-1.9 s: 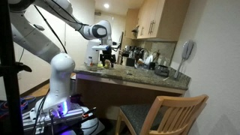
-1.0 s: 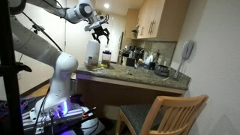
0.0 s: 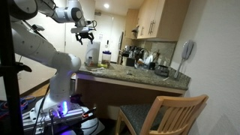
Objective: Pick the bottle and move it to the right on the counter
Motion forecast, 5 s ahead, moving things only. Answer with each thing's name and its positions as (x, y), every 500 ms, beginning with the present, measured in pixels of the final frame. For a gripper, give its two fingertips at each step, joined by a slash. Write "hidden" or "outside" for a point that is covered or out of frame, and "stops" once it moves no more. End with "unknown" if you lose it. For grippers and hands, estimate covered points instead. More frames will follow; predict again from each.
gripper: (92, 44)/(83, 45) (91, 45)/(82, 46) (92, 48)/(84, 48) (92, 50)/(84, 51) (92, 57)/(84, 57) (92, 57)/(84, 57) (93, 57)/(85, 57) (95, 58)/(87, 57) (97, 58)/(90, 58) stops

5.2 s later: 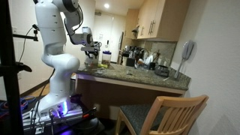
small bottle with red label: (90, 62) (91, 61) (94, 60) (96, 59) (98, 58) (100, 53) (103, 43) (104, 32) (108, 27) (119, 35) (122, 41)
gripper: (96, 58)/(90, 58) (94, 58)/(91, 58) (95, 57)/(92, 57) (97, 54)/(94, 55) (97, 56)/(94, 56) (100, 52)/(97, 52) (102, 44)/(99, 44) (106, 25)/(103, 25) (107, 21)/(105, 20) (124, 33)/(122, 32) (125, 37)/(123, 36)

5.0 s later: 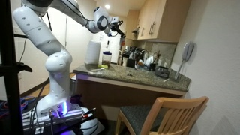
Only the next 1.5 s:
small bottle with red label: (122, 41) (121, 50) (119, 60) (118, 69)
gripper: (125, 37)/(123, 36) (126, 60)/(125, 59) (123, 61)/(122, 60) (120, 64)/(119, 63)

